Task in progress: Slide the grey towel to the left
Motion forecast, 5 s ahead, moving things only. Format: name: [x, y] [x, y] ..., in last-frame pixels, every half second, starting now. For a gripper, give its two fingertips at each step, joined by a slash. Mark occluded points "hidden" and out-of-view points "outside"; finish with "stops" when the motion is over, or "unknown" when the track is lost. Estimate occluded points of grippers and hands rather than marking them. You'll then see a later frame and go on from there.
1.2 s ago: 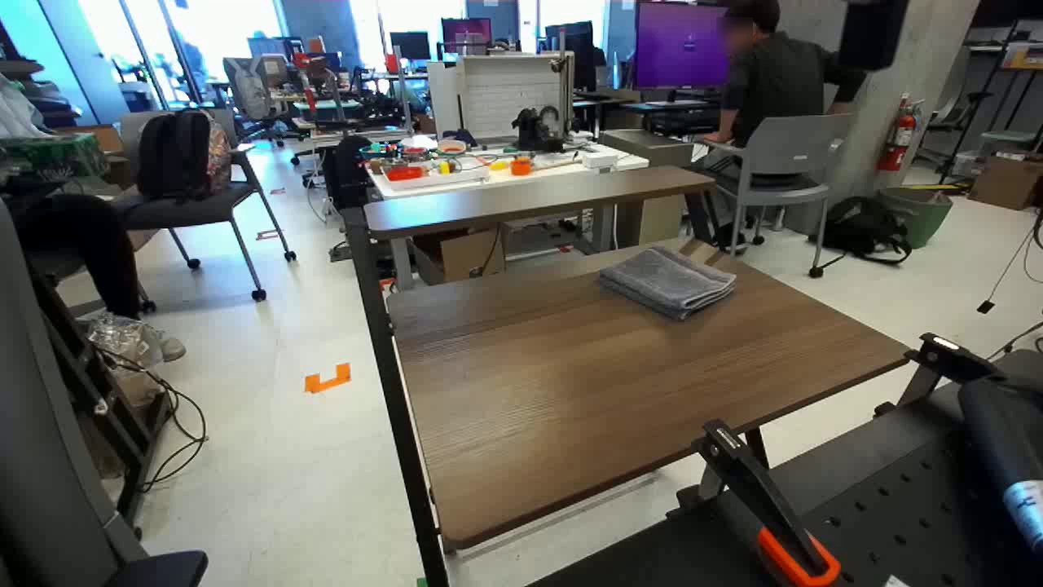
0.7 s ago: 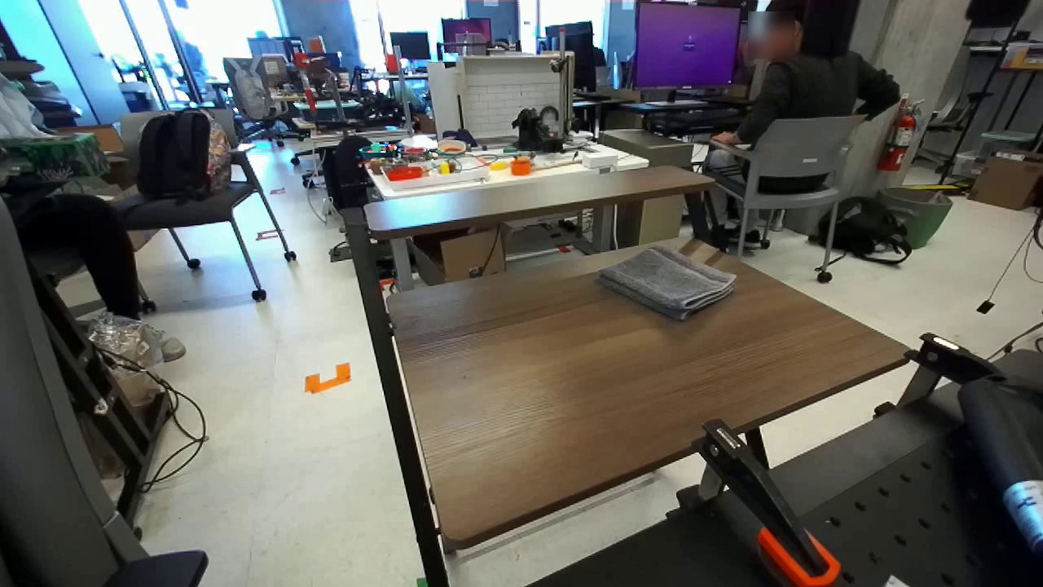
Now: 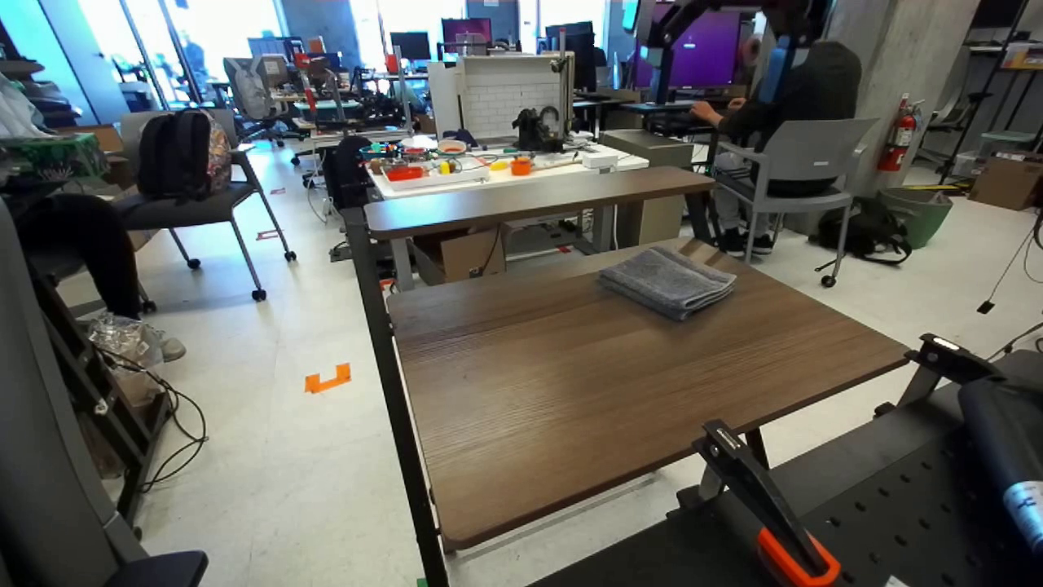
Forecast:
grey folded towel: [667, 280] [667, 280] [667, 280] [667, 280] [667, 280] [666, 281] [649, 291] [610, 308] [550, 333] [526, 349] [530, 354]
gripper: [764, 101]/[662, 104] [724, 174]/[647, 175] [703, 219]/[638, 217] [693, 235]/[634, 232] [707, 249]/[653, 246] [707, 284]/[654, 282] [689, 300]/[636, 303] [653, 321]/[600, 334] [593, 337]/[538, 359] [574, 345]/[518, 370] [602, 306]/[536, 330]

